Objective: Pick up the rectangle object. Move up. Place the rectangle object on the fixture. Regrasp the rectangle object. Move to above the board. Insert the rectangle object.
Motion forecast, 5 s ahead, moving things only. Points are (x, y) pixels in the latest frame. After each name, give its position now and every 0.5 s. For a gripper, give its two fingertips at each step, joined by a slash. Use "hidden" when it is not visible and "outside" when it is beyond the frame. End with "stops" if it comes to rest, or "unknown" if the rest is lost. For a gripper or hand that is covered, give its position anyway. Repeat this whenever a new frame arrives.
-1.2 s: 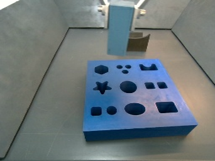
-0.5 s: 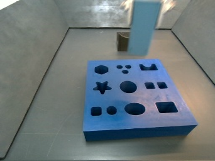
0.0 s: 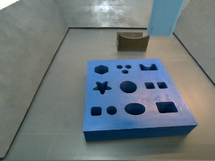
light blue rectangular block: (166, 5) (175, 1) (181, 18) (184, 44) (185, 76) (178, 81) (174, 86) (170, 88) (172, 84) (176, 78) (177, 81)
gripper: outside outside (195, 4)/(168, 4) (197, 57)/(172, 56) (195, 80)/(172, 78) (189, 84)/(168, 83) (183, 89)/(163, 88) (180, 90)/(160, 90) (181, 87)/(161, 87) (186, 80)/(166, 81) (182, 88)/(162, 88)

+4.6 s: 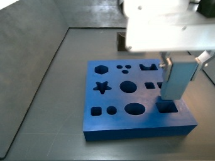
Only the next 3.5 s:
light blue rectangular block: (177, 77) (177, 82) (177, 86) (185, 87) (183, 88) (175, 92) (169, 98) (169, 104)
gripper: (188, 79)/(168, 79) (181, 89)/(161, 89) (189, 89)/(168, 89) (195, 90)/(175, 91) (193, 88)/(175, 91) (179, 88)/(162, 91) (176, 102)/(159, 104) (175, 106)/(159, 109)

